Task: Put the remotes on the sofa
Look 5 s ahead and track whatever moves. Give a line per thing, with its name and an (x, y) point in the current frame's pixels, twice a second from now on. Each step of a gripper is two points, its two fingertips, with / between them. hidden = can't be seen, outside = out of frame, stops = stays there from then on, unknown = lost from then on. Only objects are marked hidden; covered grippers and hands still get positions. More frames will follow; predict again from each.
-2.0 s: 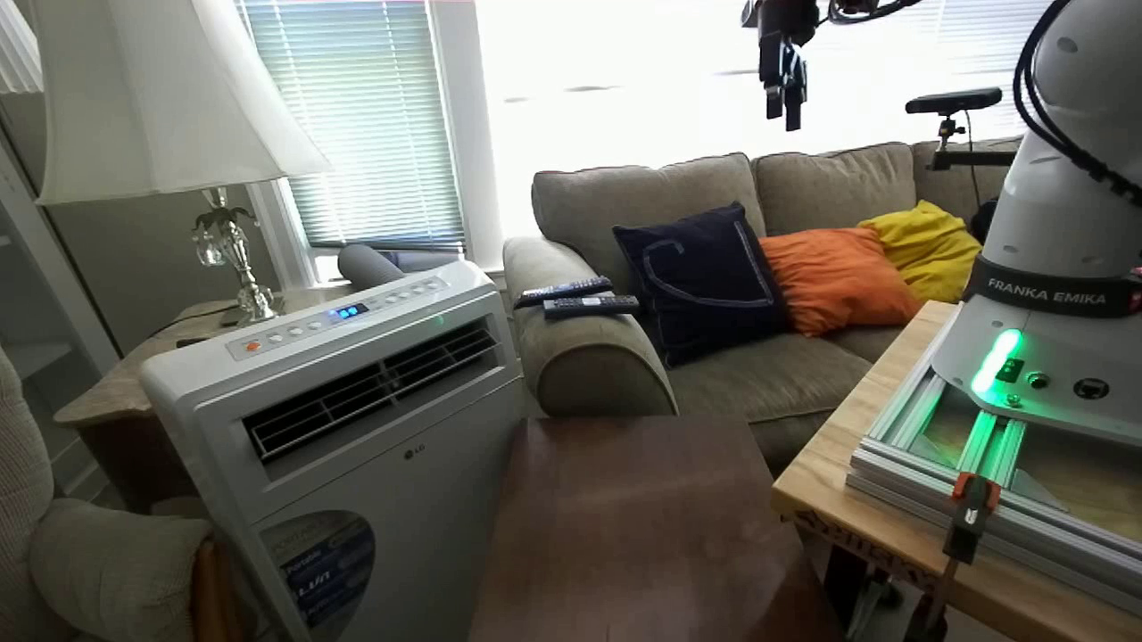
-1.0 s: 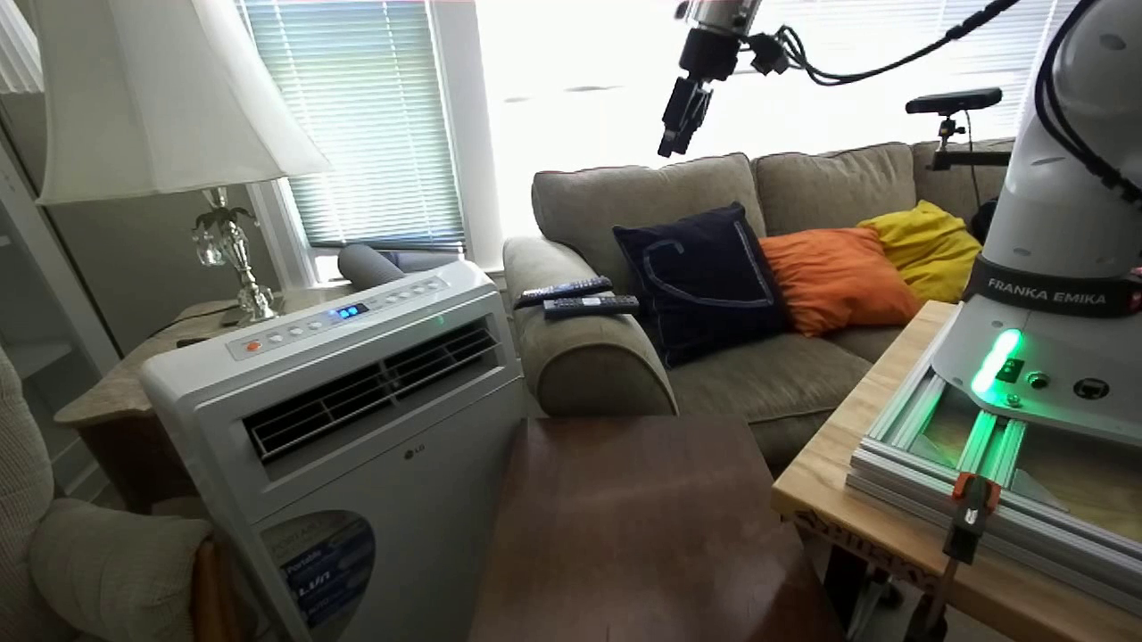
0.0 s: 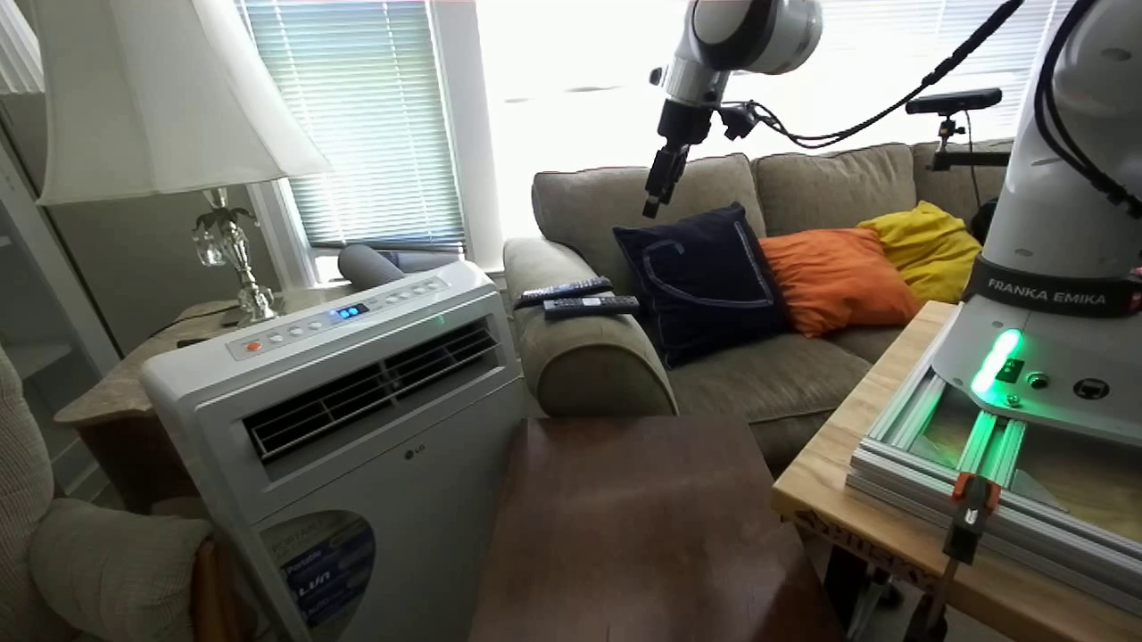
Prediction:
dark gray remote control: (591, 307) (591, 307) (591, 307) (591, 307) (591, 307) (591, 307) (591, 307) (591, 307) (595, 304) (642, 297) (655, 320)
gripper: (661, 203)/(648, 216) (626, 230)/(619, 248) (603, 244)/(598, 263) (598, 270)/(594, 290) (598, 283)/(594, 303) (593, 287)/(588, 307) (589, 289)/(584, 309) (590, 298)/(586, 315) (594, 302)/(590, 314) (642, 293)/(636, 306) (679, 290)/(672, 304)

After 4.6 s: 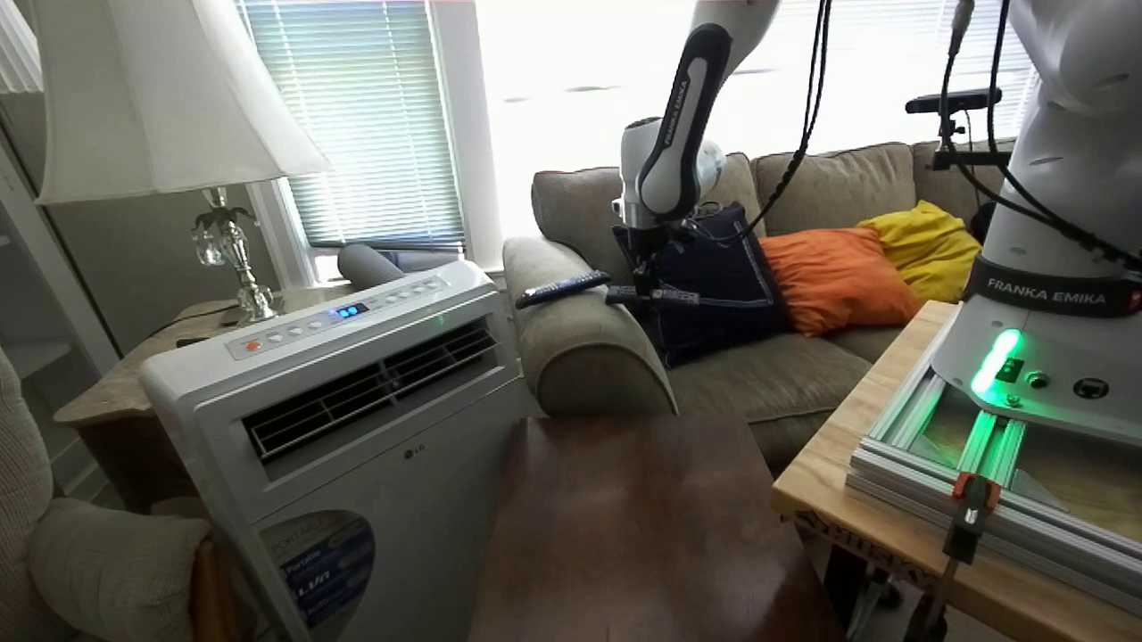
dark gray remote control: (653, 296) (656, 325) hidden hidden hidden hidden hidden hidden hidden hidden hidden
gripper: (652, 294)/(647, 306) (684, 290)/(675, 304) (688, 301)/(676, 310) (689, 294)/(665, 308) (667, 261)/(645, 275) (636, 228)/(622, 244) (619, 221)/(612, 238) (589, 236)/(596, 256) (568, 253)/(586, 272) (560, 270)/(577, 288) (557, 277)/(572, 295)

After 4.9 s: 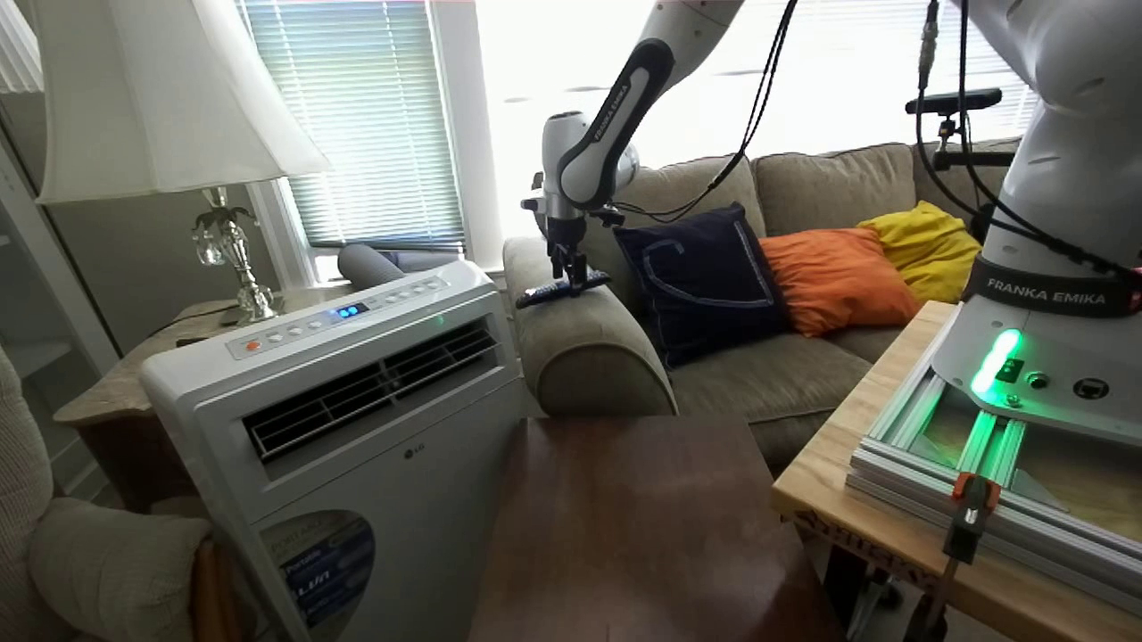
black remote control: (562, 289) (562, 289) (573, 284) (616, 281) (671, 292) (695, 308) (712, 324) (730, 337) (733, 337) (727, 343) (721, 354)
gripper: (559, 278)/(575, 296) (552, 284)/(564, 299) (556, 291)/(563, 301) (606, 275)/(607, 285) (669, 293)/(666, 302) (688, 309)/(683, 318) (702, 319)/(698, 329) (721, 338)/(718, 348) (728, 336)/(732, 346) (714, 341)/(719, 352) (712, 350)/(720, 360)

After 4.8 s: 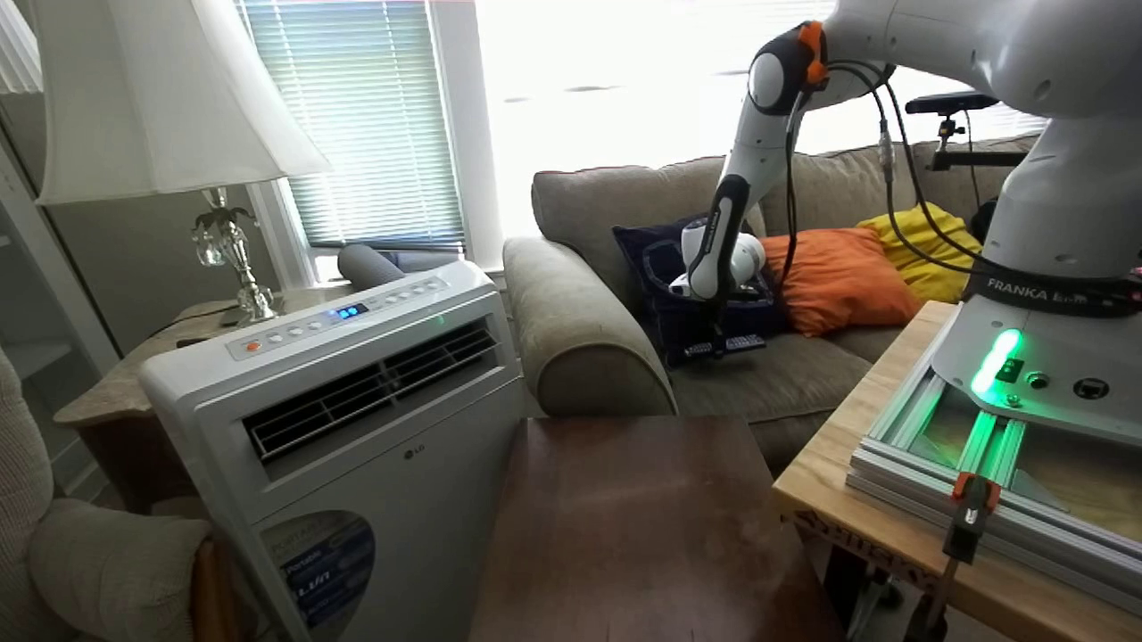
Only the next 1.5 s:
gripper: (712, 347)/(719, 357) (713, 348)/(723, 362) (713, 323)/(717, 339) (707, 273)/(696, 289)

